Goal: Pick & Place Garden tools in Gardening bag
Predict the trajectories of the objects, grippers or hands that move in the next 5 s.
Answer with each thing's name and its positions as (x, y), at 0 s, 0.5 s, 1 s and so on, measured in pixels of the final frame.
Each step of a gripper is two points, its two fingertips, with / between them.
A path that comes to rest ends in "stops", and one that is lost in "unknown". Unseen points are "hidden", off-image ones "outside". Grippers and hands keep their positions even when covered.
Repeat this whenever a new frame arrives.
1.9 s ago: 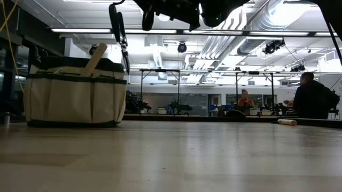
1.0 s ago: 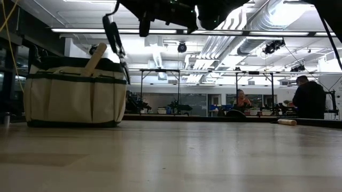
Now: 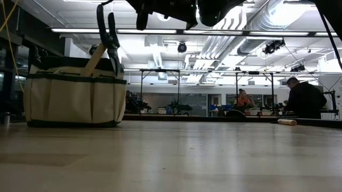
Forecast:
dark green pruning shears: (110, 39) (126, 30) (145, 16) (166, 0) (167, 0) hidden (169, 5) (171, 18) (174, 16) (174, 15) (171, 13)

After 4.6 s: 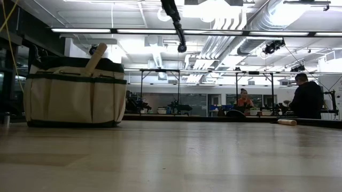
dark green pruning shears: (174, 14) (170, 13) (166, 11) (167, 12) (167, 13) (167, 12) (166, 13) (161, 15) (163, 14) (166, 15) (168, 20)

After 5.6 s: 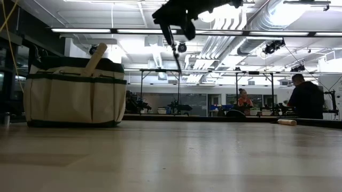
dark green pruning shears: (170, 42) (154, 41) (140, 42) (135, 44) (130, 45) (128, 57) (124, 62) (122, 71) (122, 76) stops
robot's right gripper: (154, 15)/(155, 18) (155, 2)/(154, 5) (138, 9)/(137, 11) (137, 11)/(136, 13) (128, 10)/(128, 12) (124, 24)/(123, 26) (119, 31)/(118, 33) (117, 43)/(116, 45) (115, 45)/(115, 48) (114, 46)/(113, 49) (115, 39)/(113, 51)

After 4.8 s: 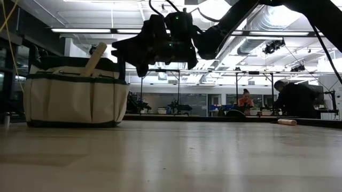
dark green pruning shears: (122, 77) (122, 79) (122, 82) (123, 83) stops
robot's left gripper: outside outside outside outside outside outside outside (77, 15)/(85, 11) (80, 49)/(87, 48) (90, 71)/(92, 70) (90, 79)/(89, 78)
robot's right gripper: (114, 42)/(113, 49) (117, 33)/(116, 46) (121, 38)/(121, 51) (135, 49)/(138, 58) (152, 47)/(158, 57) (146, 18)/(149, 34) (132, 15)/(137, 29) (152, 51)/(160, 63) (166, 49)/(173, 62) (172, 53)/(179, 66) (173, 54)/(180, 66)

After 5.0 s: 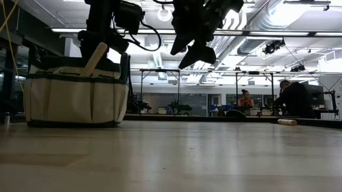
dark green pruning shears: (125, 84) (127, 84) (140, 72) (160, 71) (188, 103) (196, 108) (196, 108) (196, 108) (197, 107) (180, 109) (162, 110)
beige and green gardening bag: (75, 92) (78, 92) (106, 93) (142, 93) (161, 99) (167, 99) (169, 99) (169, 99) (170, 99) (170, 99) (168, 98)
wooden-handled garden tool: (86, 75) (87, 74) (94, 72) (120, 77) (149, 111) (163, 120) (166, 121) (168, 121) (170, 121) (175, 121) (178, 122)
robot's left gripper: (90, 79)/(89, 78) (96, 79)/(96, 79) (127, 79)/(127, 79) (165, 77)/(165, 77) (176, 71)/(176, 71) (179, 72)/(179, 72) (181, 70)/(181, 70) stops
robot's right gripper: (173, 54)/(180, 66) (194, 63)/(201, 73) (225, 55)/(231, 61) (236, 48)/(242, 53) (228, 47)/(234, 52) (208, 44)/(219, 53) (210, 68)/(226, 80) (209, 74)/(225, 89) (191, 96)/(204, 114) (188, 97)/(197, 112) (189, 105)/(195, 114)

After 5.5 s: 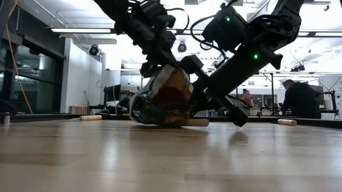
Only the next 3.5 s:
dark green pruning shears: (151, 110) (153, 114) (183, 111) (198, 105) (201, 104) (201, 103) (205, 100) (212, 100)
beige and green gardening bag: (164, 98) (166, 99) (182, 93) (190, 88) (188, 87) (180, 88) (178, 87) (178, 84)
wooden-handled garden tool: (177, 122) (182, 122) (205, 117) (219, 108) (220, 109) (215, 108) (214, 105) (216, 104)
robot's left gripper: (179, 66)/(179, 66) (171, 45)/(172, 34) (148, 27)/(152, 13) (146, 30)/(150, 16) (147, 30)/(150, 16) (147, 29)/(151, 14) (145, 31)/(148, 17) (145, 30)/(148, 16)
robot's right gripper: (187, 107)/(190, 110) (192, 101)/(195, 104) (205, 84)/(208, 86) (207, 73)/(209, 75) (206, 73)/(208, 75) (195, 74)/(197, 76) (190, 70)/(191, 72) (189, 67)/(190, 68)

